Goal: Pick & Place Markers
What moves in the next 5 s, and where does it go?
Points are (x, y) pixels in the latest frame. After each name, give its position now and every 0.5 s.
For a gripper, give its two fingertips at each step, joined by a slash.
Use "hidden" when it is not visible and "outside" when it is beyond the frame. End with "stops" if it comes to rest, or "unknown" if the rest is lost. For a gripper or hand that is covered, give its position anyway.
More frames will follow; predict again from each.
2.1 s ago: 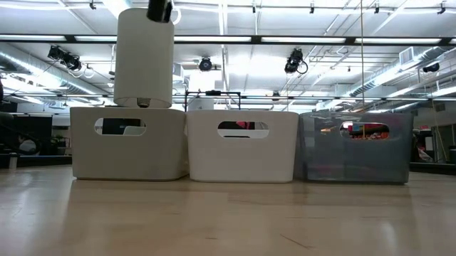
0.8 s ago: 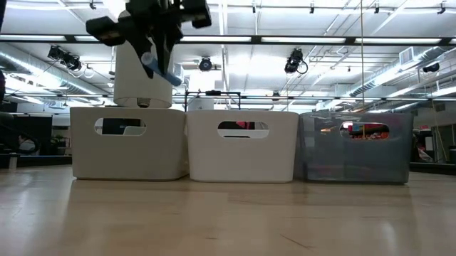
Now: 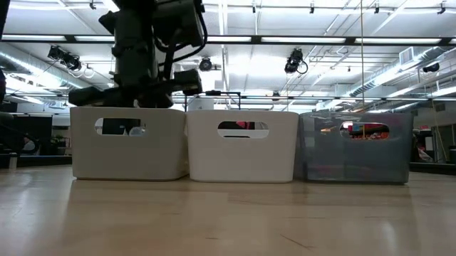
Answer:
robot's left gripper: (140, 147)/(150, 145) (134, 154)/(145, 153) (132, 155)/(157, 150) (152, 132)/(172, 125) (190, 75)/(198, 61) (204, 16)/outside (175, 8)/outside stops
robot's right gripper: outside outside outside outside outside outside outside outside (271, 17)/(267, 28) (286, 49)/(284, 54) (298, 88)/(299, 90)

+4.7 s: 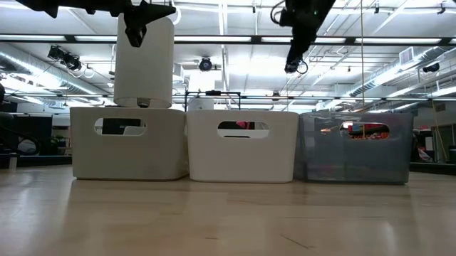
grey-blue marker: hidden hidden hidden hidden hidden hidden hidden hidden (308, 103) (300, 86) (261, 68)
robot's right gripper: (288, 60)/(288, 64) (305, 102)/(305, 102) (320, 126)/(316, 126) (337, 146)/(332, 147) (336, 157)/(330, 157) (335, 167)/(330, 166) (330, 167)/(329, 167) (324, 154)/(324, 154) (315, 120)/(315, 120) (300, 89)/(301, 90) (259, 72)/(260, 73)

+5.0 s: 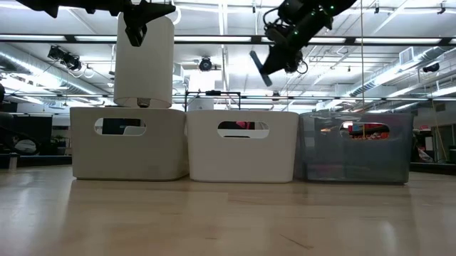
grey-blue marker: (261, 68) (234, 45) (212, 1) hidden hidden hidden hidden hidden hidden (157, 57) hidden
robot's left gripper: (175, 8)/outside (175, 8)/outside (175, 8)/outside (175, 8)/outside (178, 8)/outside outside outside outside outside (164, 55)/(170, 48) (123, 97)/(133, 93)
robot's right gripper: (259, 72)/(260, 73) (233, 49)/(234, 51) outside outside outside outside outside outside outside outside/(256, 2) outside/(259, 7)

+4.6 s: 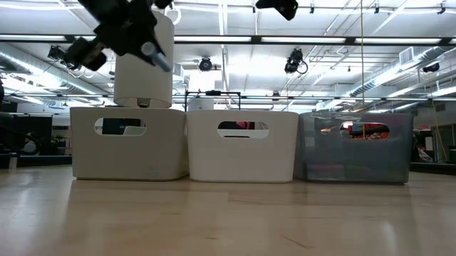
robot's left gripper: (155, 63)/(162, 56) (122, 105)/(132, 101) (115, 138)/(125, 135) (114, 156)/(124, 154) (109, 157)/(139, 149) (127, 145)/(155, 134) (176, 96)/(185, 72) (196, 19)/outside outside outside (176, 12)/outside
robot's right gripper: outside/(258, 6) outside/(259, 7) outside/(260, 8) outside/(261, 8) outside/(261, 9) outside/(262, 9) (262, 4)/(262, 17) (260, 4)/(262, 18) (257, 0)/(258, 14) stops

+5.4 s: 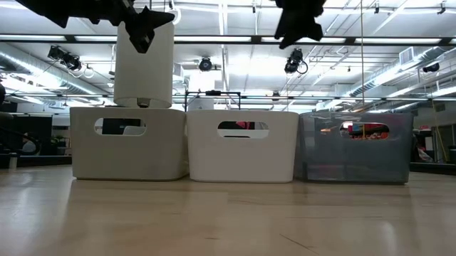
robot's right gripper: (276, 40)/(281, 48) (297, 70)/(301, 75) (311, 103)/(315, 105) (310, 112)/(313, 113) (316, 141)/(319, 142) (330, 161)/(333, 161) (331, 169)/(333, 169) (332, 169)/(332, 169) (333, 145)/(333, 145) (326, 122)/(326, 122) (322, 122)/(321, 123)

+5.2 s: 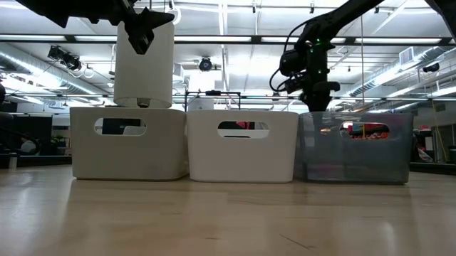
yellow marker: hidden hidden hidden hidden hidden hidden hidden hidden (313, 114) (299, 104) (291, 85)
robot's right gripper: (317, 122)/(315, 123) (314, 130)/(308, 131) (312, 156)/(306, 156) (309, 167)/(304, 166) (309, 170)/(308, 170) (310, 162)/(310, 162) (316, 135)/(316, 135) (322, 117)/(322, 117) (315, 113)/(314, 113) (300, 105)/(299, 105) (293, 90)/(292, 90)

